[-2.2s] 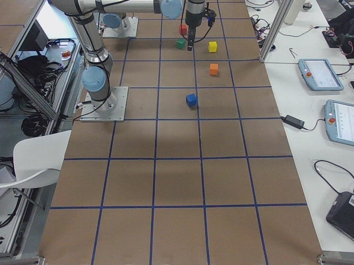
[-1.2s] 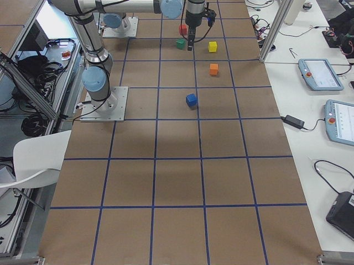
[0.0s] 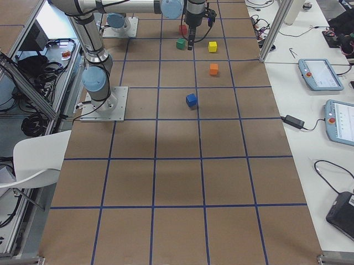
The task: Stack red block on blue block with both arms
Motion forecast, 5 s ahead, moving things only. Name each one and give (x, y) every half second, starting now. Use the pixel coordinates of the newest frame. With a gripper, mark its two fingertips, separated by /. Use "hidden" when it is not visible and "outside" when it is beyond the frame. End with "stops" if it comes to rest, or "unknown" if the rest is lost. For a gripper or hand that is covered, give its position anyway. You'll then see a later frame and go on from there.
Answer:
red block: (183, 30) (183, 30) (183, 30) (187, 38) (192, 46) (195, 53) (196, 57) stops
right gripper: (190, 51)/(190, 47) (190, 51)/(190, 47) (190, 51)/(190, 48) (190, 51)/(190, 48) (190, 51)/(190, 48) (190, 51)/(190, 48) (190, 51)/(190, 48) (194, 53)/(194, 50) (199, 55)/(199, 52) (203, 57)/(203, 53) (203, 57)/(203, 52)
left gripper: (185, 24)/(185, 20) (184, 28)/(184, 24) (183, 32)/(183, 28) (188, 39)/(188, 36) (192, 47)/(192, 44) (196, 55)/(196, 51) (197, 58)/(197, 55) outside outside outside outside

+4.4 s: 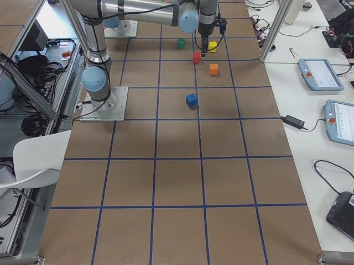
red block: (196, 57) (196, 57) (196, 57) (196, 57) (196, 57) (196, 57) (196, 57) (198, 60) (200, 63) (202, 66) (200, 75)
right gripper: (203, 57)/(203, 53) (203, 57)/(203, 52) (203, 56)/(203, 52) (201, 57)/(201, 53) (199, 59)/(199, 54) (199, 59)/(199, 55) (198, 59)/(198, 55) (199, 62)/(199, 57) (201, 65)/(201, 61) (203, 68)/(203, 64) (202, 77)/(201, 73)

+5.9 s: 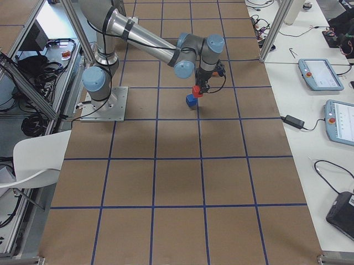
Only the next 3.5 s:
right gripper: (200, 93)/(198, 89) (198, 95)/(196, 91) (197, 96)/(194, 92) (197, 94)/(194, 89) (197, 90)/(194, 85) (197, 87)/(194, 81) (195, 71)/(193, 66) (192, 54)/(191, 50)

